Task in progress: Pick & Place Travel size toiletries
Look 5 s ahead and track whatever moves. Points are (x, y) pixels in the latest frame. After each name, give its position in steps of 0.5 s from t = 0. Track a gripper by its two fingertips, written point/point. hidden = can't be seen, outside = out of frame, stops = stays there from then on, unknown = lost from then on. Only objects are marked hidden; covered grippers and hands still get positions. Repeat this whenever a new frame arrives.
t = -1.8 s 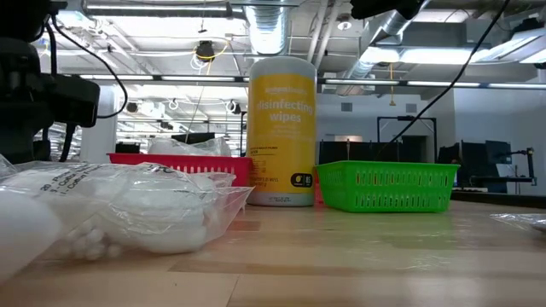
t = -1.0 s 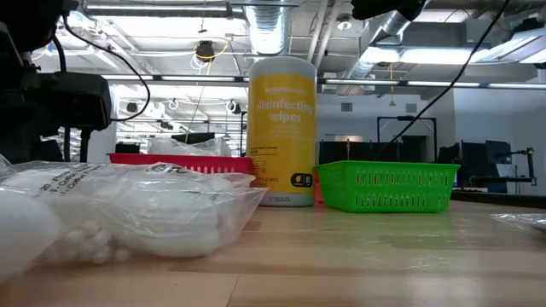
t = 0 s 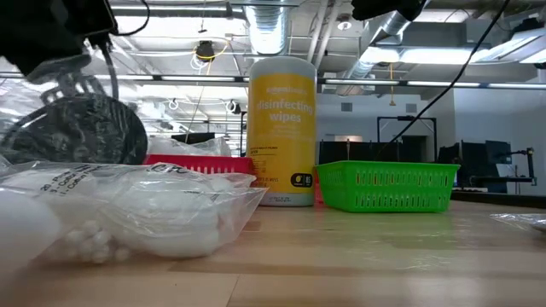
black round item in clear bag: (70, 132) (101, 76) (164, 32) (275, 5) (290, 0) (282, 0) (275, 0) (270, 0) (276, 12) (302, 33) (327, 53)
robot's left gripper: (75, 61)/(75, 61) (116, 14)/(116, 14) outside outside outside outside outside outside outside outside outside
robot's right gripper: (356, 10)/(355, 18) (351, 3)/(351, 11) outside outside outside outside outside outside outside outside (343, 27)/(342, 29)

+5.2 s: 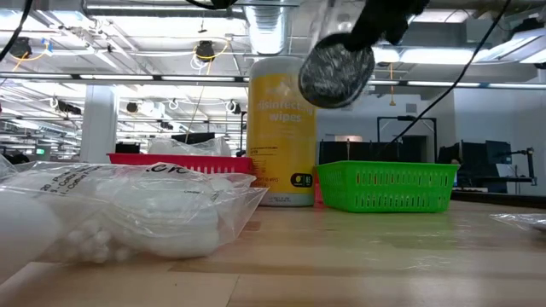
black round item in clear bag: (337, 61) (344, 94) (351, 127) (366, 148) (373, 156) (375, 160) (375, 163) (375, 167) (380, 175) (385, 183) (386, 185)
robot's right gripper: (349, 50)/(349, 52) (357, 93)/(358, 94) (359, 111)/(360, 112) (366, 134)/(367, 134) (380, 144)/(381, 145) (378, 145)/(379, 146) (378, 145)/(381, 146) (379, 145)/(383, 147) (378, 135)/(381, 137) (375, 99)/(377, 103) (386, 36)/(383, 44)

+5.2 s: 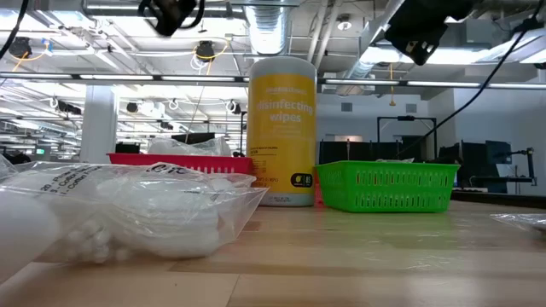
black round item in clear bag: hidden hidden hidden hidden hidden hidden hidden hidden hidden (30, 115) (118, 62)
robot's left gripper: outside (152, 27)/(140, 10) (50, 93)/(29, 77) outside outside outside outside outside outside outside outside
robot's right gripper: (390, 28)/(386, 37) (389, 42)/(384, 52) (399, 22)/(392, 33) (399, 18)/(392, 30) (399, 17)/(392, 29) (399, 17)/(392, 29) (399, 17)/(392, 29) (398, 17)/(392, 29) (398, 17)/(392, 29) (398, 17)/(391, 29) (394, 9)/(388, 22)

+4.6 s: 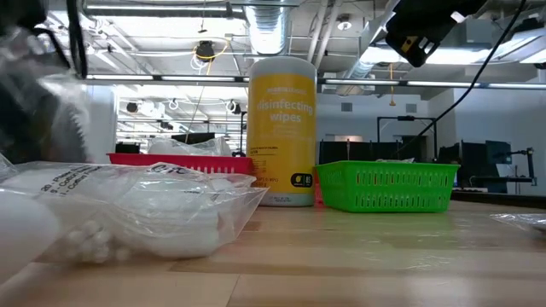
black round item in clear bag: (30, 115) (140, 49) hidden hidden hidden hidden hidden hidden hidden hidden hidden
robot's right gripper: (398, 17)/(392, 29) (391, 1)/(384, 14) outside outside outside outside outside outside outside outside outside

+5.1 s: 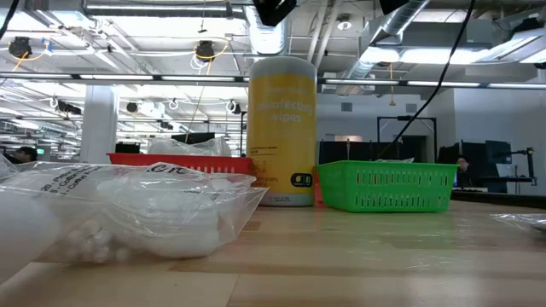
black round item in clear bag: hidden hidden (334, 0) (359, 53) (365, 86) (366, 107) (363, 123) (360, 142) (360, 151) (371, 164) (372, 171)
robot's right gripper: outside outside outside (366, 45)/(365, 47) (374, 85)/(374, 87) (368, 101)/(369, 102) (370, 111)/(371, 112) (365, 136)/(366, 137) (365, 139)/(366, 141) (369, 150)/(372, 153) (367, 149)/(372, 155)

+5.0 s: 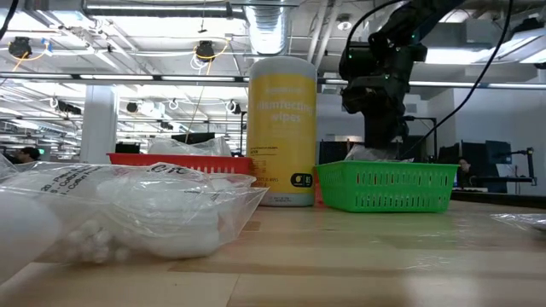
robot's left gripper: outside outside (151, 38)/(150, 36) (125, 94)/(120, 91) (109, 152)/(109, 153) (103, 175)/(105, 177) (109, 182)/(110, 184) (110, 182)/(111, 184) (116, 179)/(118, 183) (109, 199)/(114, 203) (108, 201)/(111, 203)
robot's right gripper: (367, 149)/(372, 155) (366, 139)/(371, 145) (371, 135)/(375, 141) (371, 124)/(374, 131) (368, 90)/(369, 99) (367, 83)/(368, 93) (367, 83)/(367, 93) (366, 83)/(367, 93) (367, 82)/(368, 92) stops

